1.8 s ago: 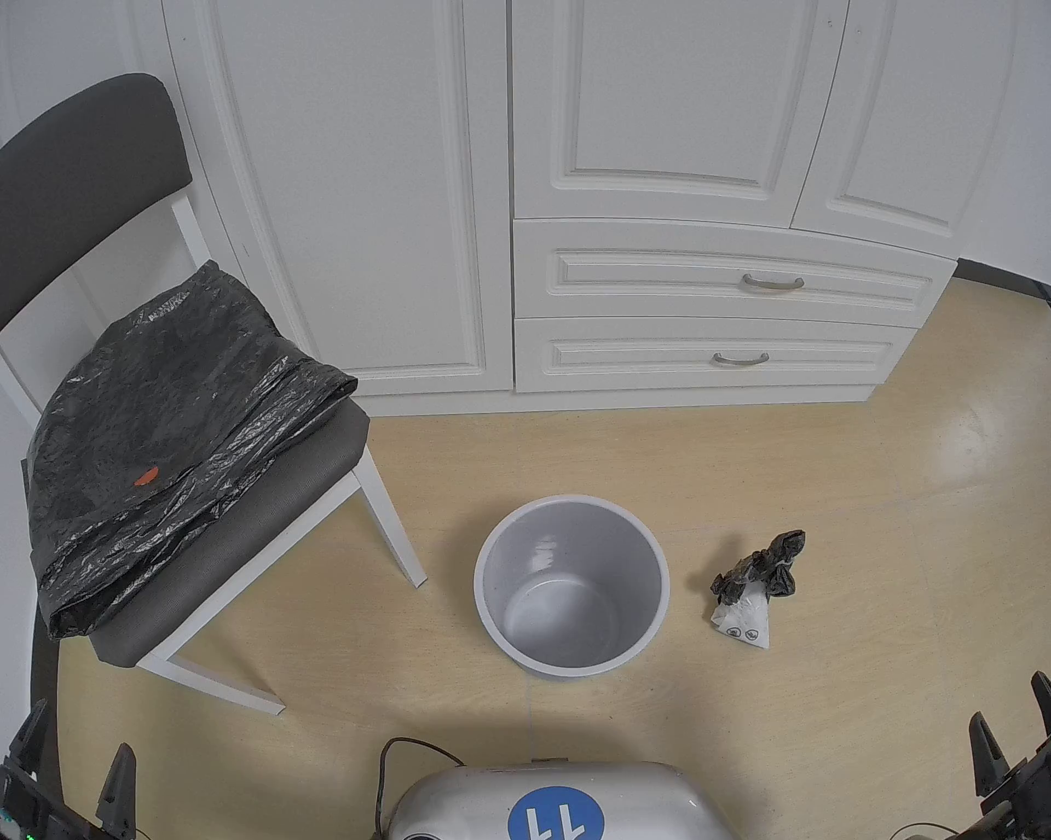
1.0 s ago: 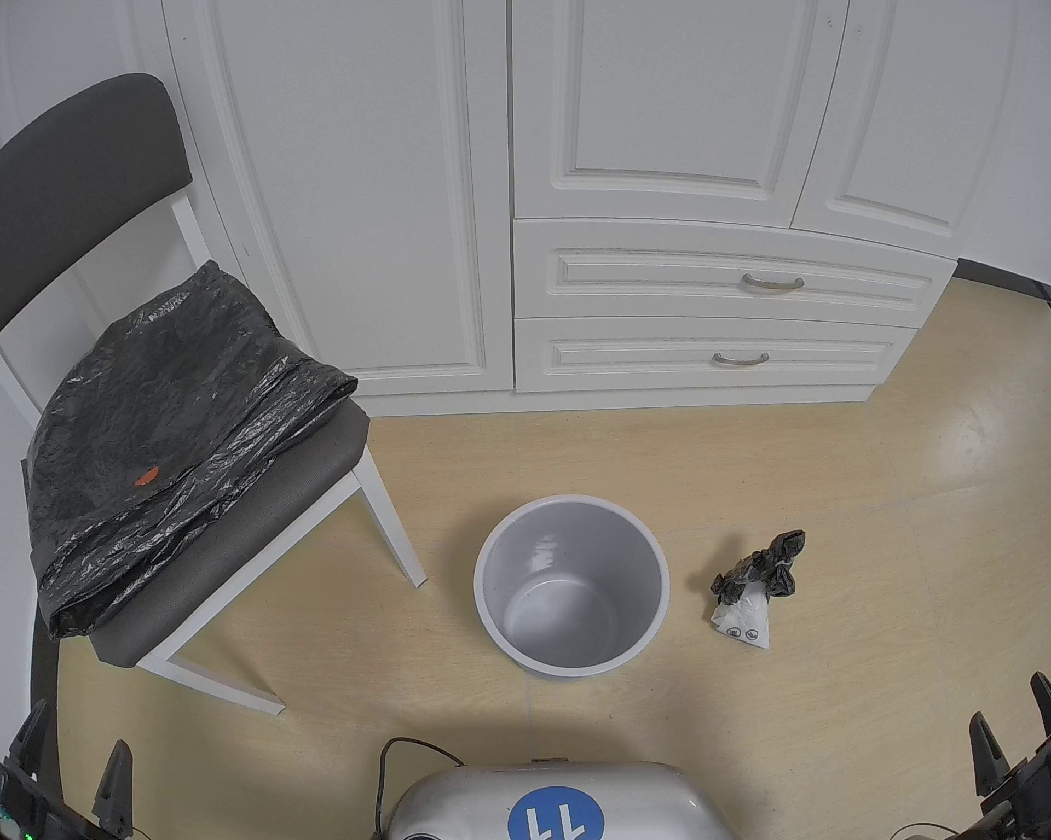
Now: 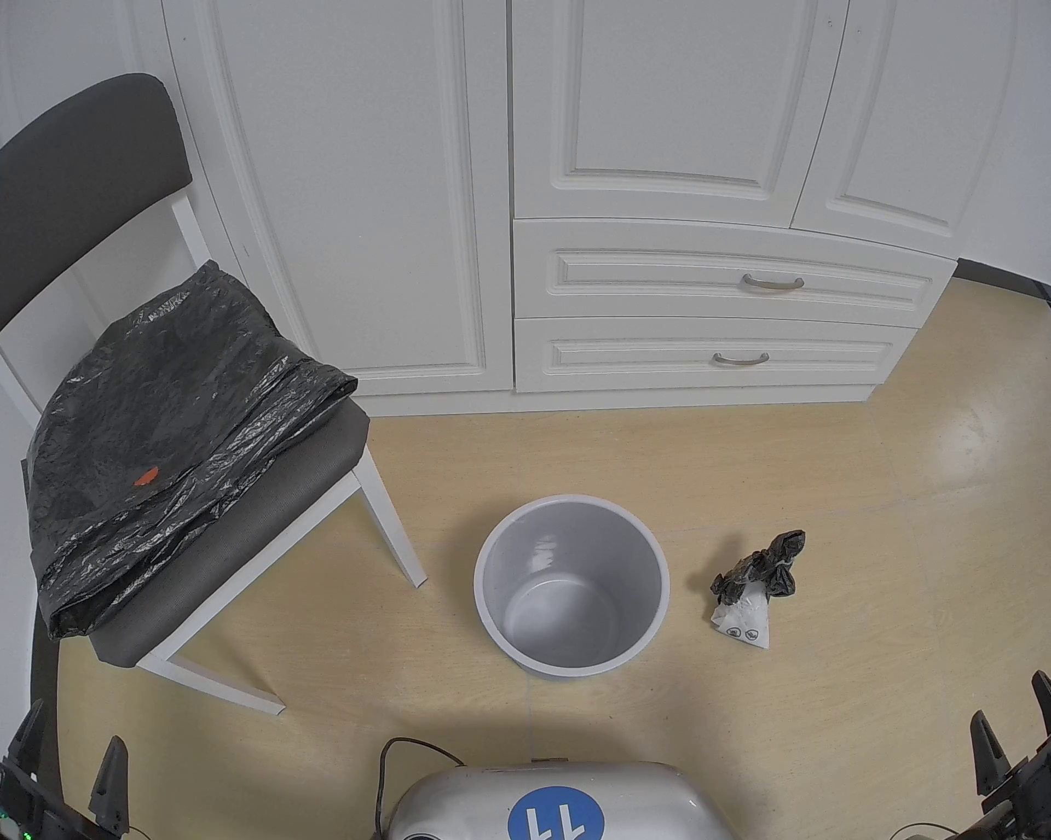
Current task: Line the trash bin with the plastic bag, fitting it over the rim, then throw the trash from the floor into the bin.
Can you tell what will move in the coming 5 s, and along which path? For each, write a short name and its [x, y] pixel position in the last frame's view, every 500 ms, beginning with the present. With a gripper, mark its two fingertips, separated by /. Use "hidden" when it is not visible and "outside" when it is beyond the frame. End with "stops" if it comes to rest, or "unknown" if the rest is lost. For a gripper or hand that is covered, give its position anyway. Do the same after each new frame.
robot's left gripper: [47, 707]/[120, 742] outside/[61, 711] outside/[61, 606] [3, 569]/[77, 607] [6, 563]/[75, 592] [7, 569]/[71, 582] outside/[33, 565] outside/[38, 584] outside/[54, 607] [3, 612]/[59, 602] [7, 607]/[63, 597]
robot's right gripper: [977, 716]/[1034, 678] [1040, 673]/outside [1037, 553]/outside [966, 507]/[1020, 487] [945, 525]/[1001, 505] [946, 516]/[1000, 499] [949, 509]/[1000, 491] [952, 513]/[1001, 492] [957, 509]/[1005, 487] [967, 501]/[1013, 481] [969, 499]/[1014, 479]

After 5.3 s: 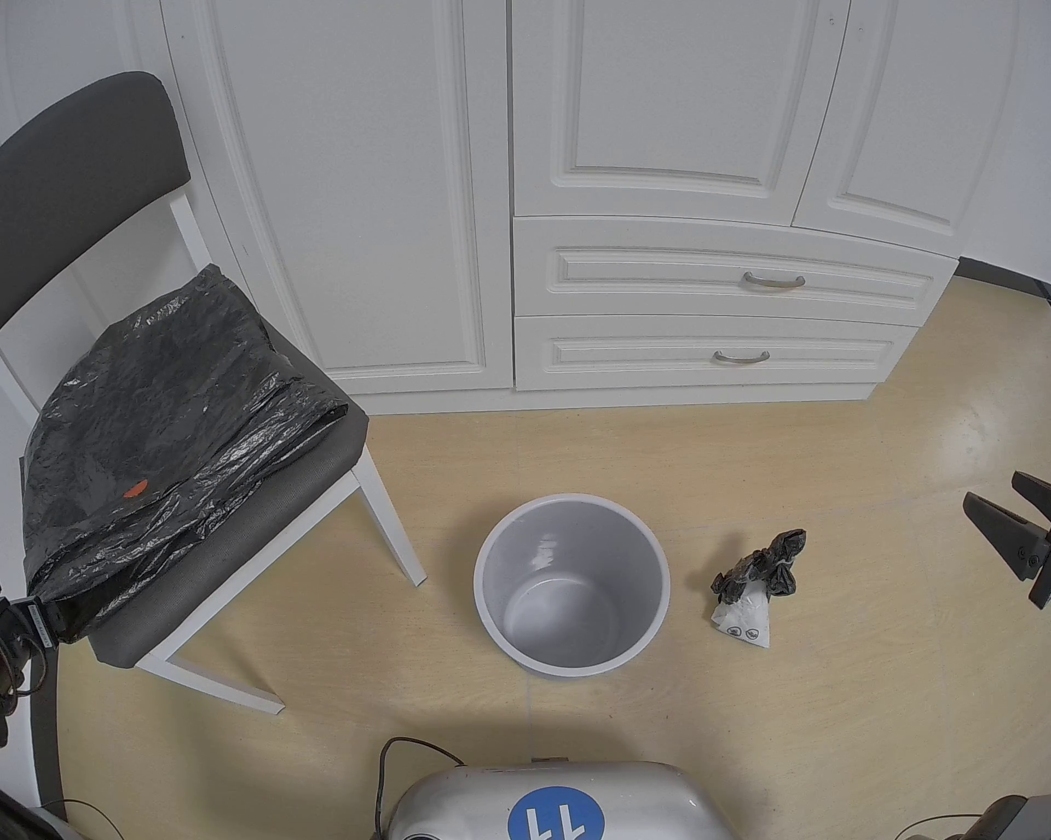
black plastic trash bag: [168, 448] [158, 458] [175, 450] [233, 451] [278, 493] [318, 545] [331, 567] [328, 567] [324, 558] [305, 521] [303, 508]
robot's left gripper: [9, 609]/[64, 597] [33, 604]/[37, 603] [46, 568]/[49, 568] [105, 494]/[108, 495] [101, 453]/[100, 456] [90, 442]/[89, 445] [116, 451]/[115, 453] [113, 443]/[112, 445] [108, 439]/[106, 441] [94, 417]/[92, 420] [80, 394]/[78, 396]
robot's right gripper: [969, 500]/[1015, 479] [970, 502]/[1015, 481] [970, 498]/[1014, 476] [932, 473]/[980, 448] [839, 529]/[898, 477] [790, 646]/[850, 554] [718, 758]/[778, 641] [625, 795]/[700, 690] [580, 739]/[674, 671] [554, 548]/[646, 558] [581, 548]/[671, 558]

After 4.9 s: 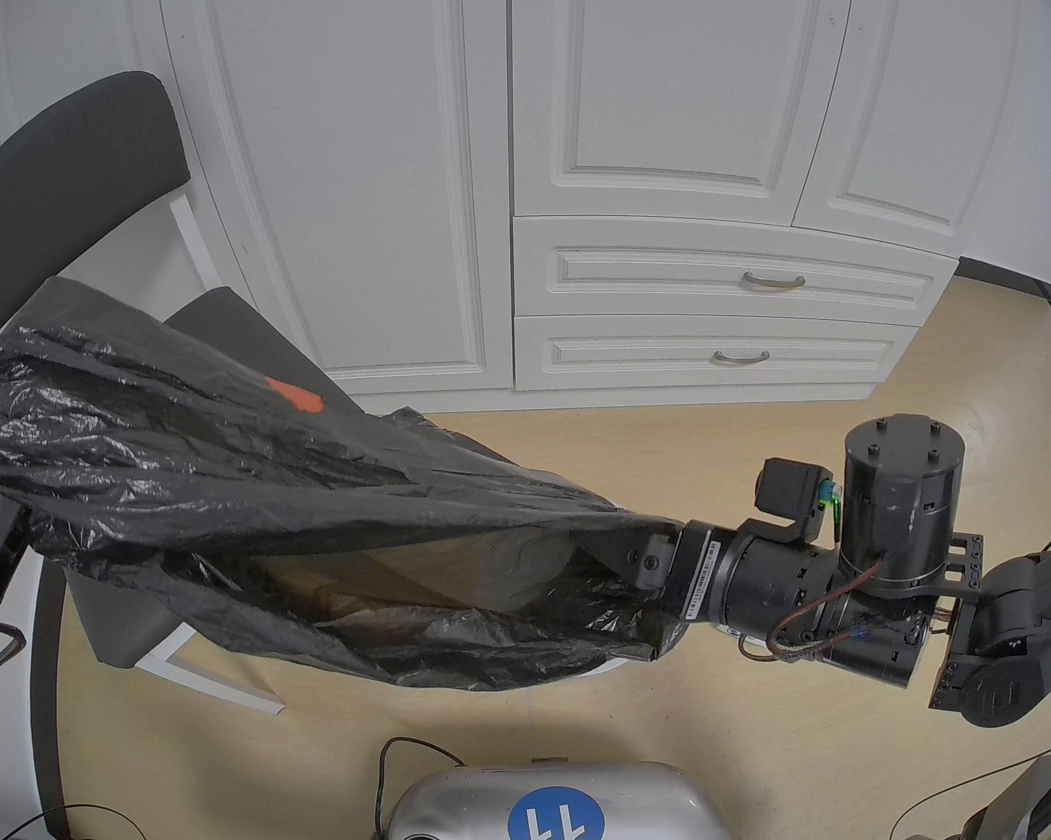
black plastic trash bag: [304, 507] [301, 513] [300, 517] [300, 518] [304, 514] [382, 512] [564, 519] [682, 509] [709, 523] [683, 555] [623, 580]
robot's left gripper: [80, 394]/[78, 396] [78, 389]/[75, 390] [73, 378]/[71, 379] [75, 376]/[72, 377] [77, 379]/[74, 380] [114, 410]/[111, 410] [360, 408]/[364, 407] [513, 439]/[519, 437] [531, 465]/[535, 464] [530, 560]/[534, 559] [515, 588]/[519, 587]
robot's right gripper: [576, 532]/[665, 546] [586, 581]/[676, 580] [588, 603]/[679, 591] [589, 606]/[680, 592] [617, 577]/[643, 575] [646, 561]/[650, 560] [742, 507]/[746, 506] [847, 445]/[850, 444] [832, 474]/[835, 473] [796, 514]/[800, 513] [652, 582]/[657, 579]

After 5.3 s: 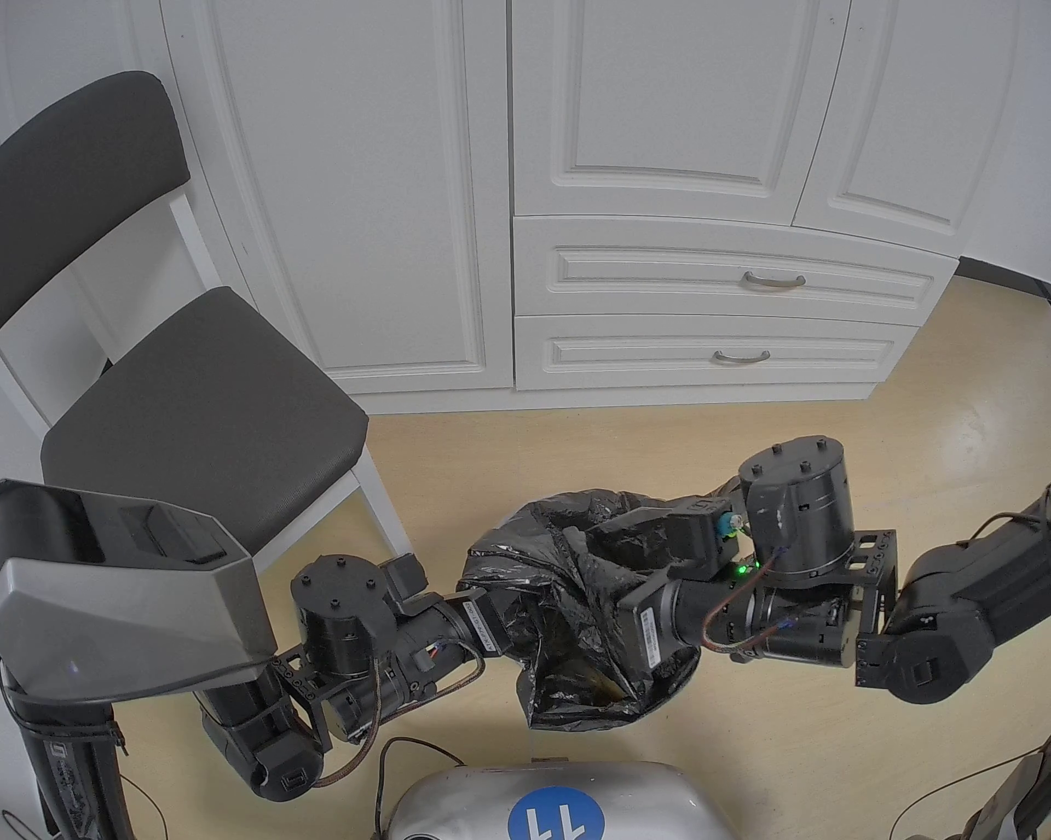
black plastic trash bag: [588, 596] [584, 602] [588, 600] [598, 591] [578, 597] [567, 581] [564, 576] [563, 575] [566, 576] [570, 579] [574, 582]
robot's left gripper: [515, 584]/[519, 584] [530, 620]/[534, 619] [537, 630]/[541, 629] [551, 643]/[562, 642] [527, 642]/[600, 632] [528, 615]/[601, 595] [521, 608]/[592, 586] [512, 599]/[581, 574] [546, 592]/[550, 590] [555, 612]/[559, 610] [550, 625]/[554, 625]
robot's right gripper: [593, 587]/[597, 584] [551, 576]/[556, 574] [553, 578]/[558, 576] [554, 533]/[558, 529] [531, 554]/[536, 551] [495, 565]/[500, 562] [493, 570]/[498, 568] [500, 561]/[505, 558] [500, 561]/[505, 558] [497, 570]/[589, 525] [609, 480]/[714, 456]

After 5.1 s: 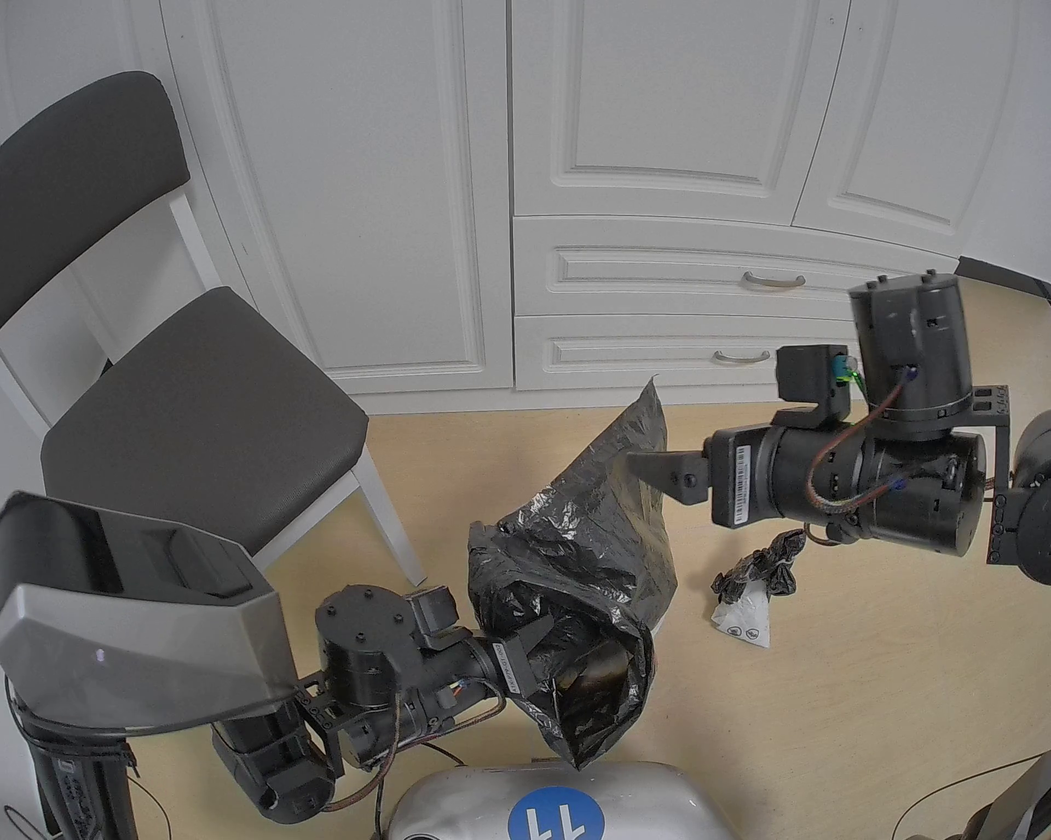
black plastic trash bag: [575, 582] [568, 578] [564, 579] [554, 574] [556, 581] [559, 601] [552, 613] [528, 626] [516, 633] [529, 625] [525, 630]
robot's left gripper: [544, 621]/[549, 621] [531, 619]/[536, 619] [531, 621]/[535, 621] [507, 610]/[512, 611] [508, 616]/[513, 617] [509, 635]/[514, 637] [501, 640]/[506, 641] [474, 621]/[479, 622] [466, 614]/[471, 615] [467, 620]/[472, 621] [468, 622]/[472, 623]
robot's right gripper: [633, 462]/[732, 445] [647, 453]/[737, 443] [633, 456]/[720, 449] [628, 456]/[714, 453] [641, 461]/[700, 459] [640, 419]/[645, 420] [624, 457]/[628, 459] [589, 532]/[593, 533] [557, 550]/[561, 551] [655, 458]/[658, 459] [624, 543]/[628, 543]

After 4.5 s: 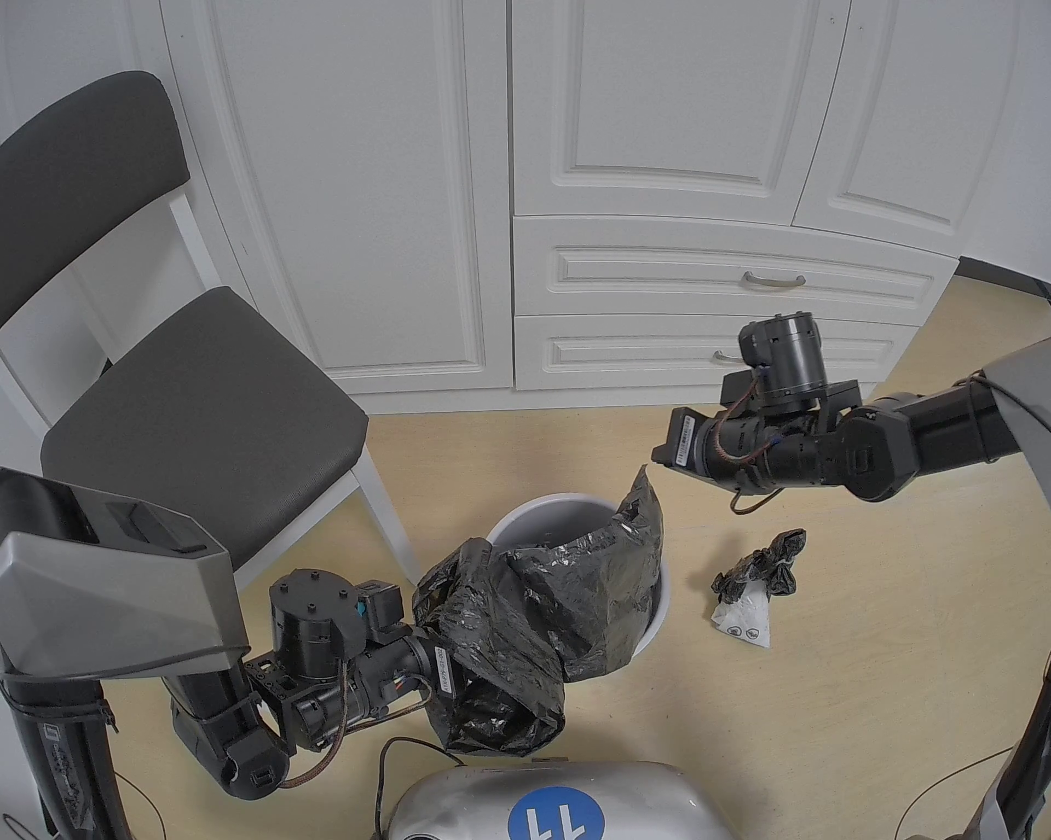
black plastic trash bag: [529, 625] [525, 630] [524, 643] [535, 641] [562, 594] [577, 577] [581, 582] [585, 581] stops
robot's left gripper: [467, 620]/[472, 621] [468, 622]/[472, 623] [474, 628]/[479, 629] [505, 620]/[509, 620] [549, 575]/[554, 575] [571, 547]/[575, 547] [565, 551]/[579, 550] [506, 553]/[594, 557] [475, 570]/[563, 576] [468, 581]/[555, 587] [458, 587]/[543, 592]
robot's right gripper: [655, 458]/[658, 459] [624, 543]/[628, 543] [609, 611]/[612, 611] [613, 605]/[616, 605] [657, 534]/[660, 534] [701, 487]/[705, 487] [701, 490]/[705, 490] [701, 518]/[705, 517] [672, 545]/[676, 543] [643, 566]/[710, 537] [633, 542]/[683, 531]

